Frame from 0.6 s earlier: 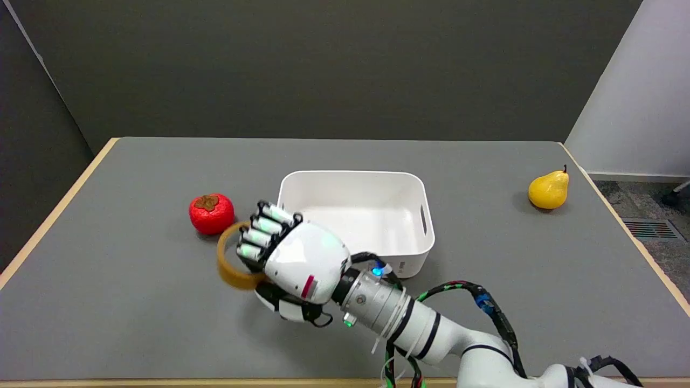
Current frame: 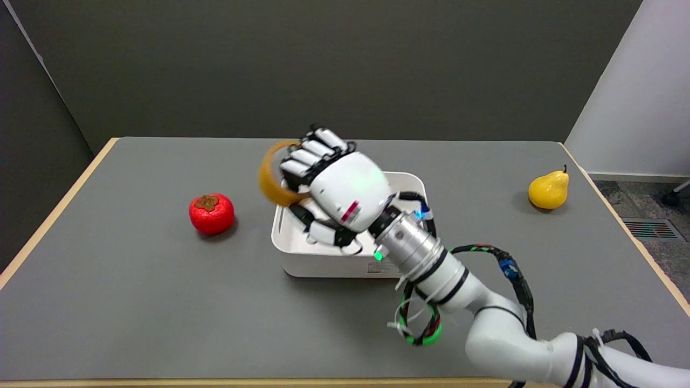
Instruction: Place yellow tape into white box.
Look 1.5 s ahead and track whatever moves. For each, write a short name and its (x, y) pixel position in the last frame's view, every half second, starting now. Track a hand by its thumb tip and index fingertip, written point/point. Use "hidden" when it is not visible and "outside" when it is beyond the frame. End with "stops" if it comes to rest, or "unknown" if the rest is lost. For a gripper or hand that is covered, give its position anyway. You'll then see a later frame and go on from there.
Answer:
yellow tape roll: (287, 172) (359, 164) (368, 178) (377, 192)
five-fingered robot hand: (292, 204)/(286, 180) (357, 189)/(355, 165) (365, 204)/(365, 181) (373, 219)/(375, 196)

